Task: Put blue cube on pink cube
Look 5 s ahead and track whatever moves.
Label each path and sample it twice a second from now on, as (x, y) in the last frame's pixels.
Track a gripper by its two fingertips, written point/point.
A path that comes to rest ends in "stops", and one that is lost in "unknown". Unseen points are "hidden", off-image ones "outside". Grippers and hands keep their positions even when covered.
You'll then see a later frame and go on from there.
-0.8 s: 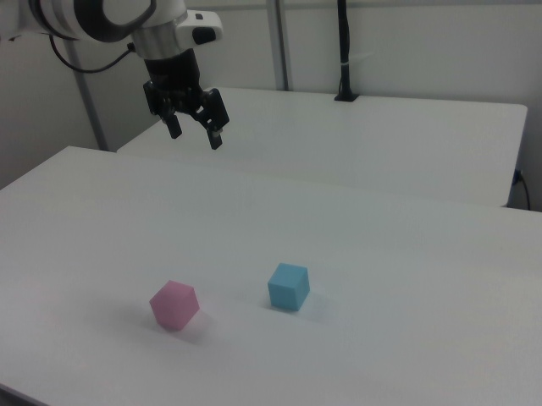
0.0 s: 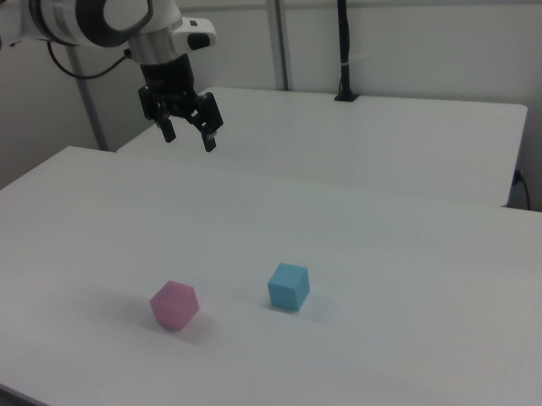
gripper: (209, 149)/(172, 141) (208, 151)/(171, 144) (205, 151)/(168, 144) (203, 154)/(166, 147) (195, 155)/(157, 148) (196, 149)/(155, 143) (189, 155)/(147, 148) (189, 182)/(145, 174) (244, 220)/(201, 212) (278, 254)/(237, 248) (294, 280)/(254, 275)

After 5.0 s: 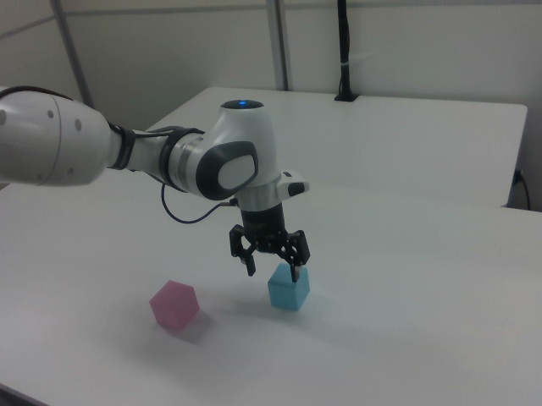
blue cube: (289, 287) (289, 287) (287, 279) (279, 263) (201, 229) (175, 243) (162, 269) (165, 277) (167, 282) stops
gripper: (293, 280)/(253, 275) (301, 283)/(262, 279) (298, 291)/(268, 287) (291, 269)/(264, 266) (209, 225)/(179, 220) (170, 243)/(143, 237) (168, 272)/(143, 266) (169, 288)/(143, 282) (176, 285)/(149, 280) (183, 277)/(146, 269) (199, 182)/(162, 175)

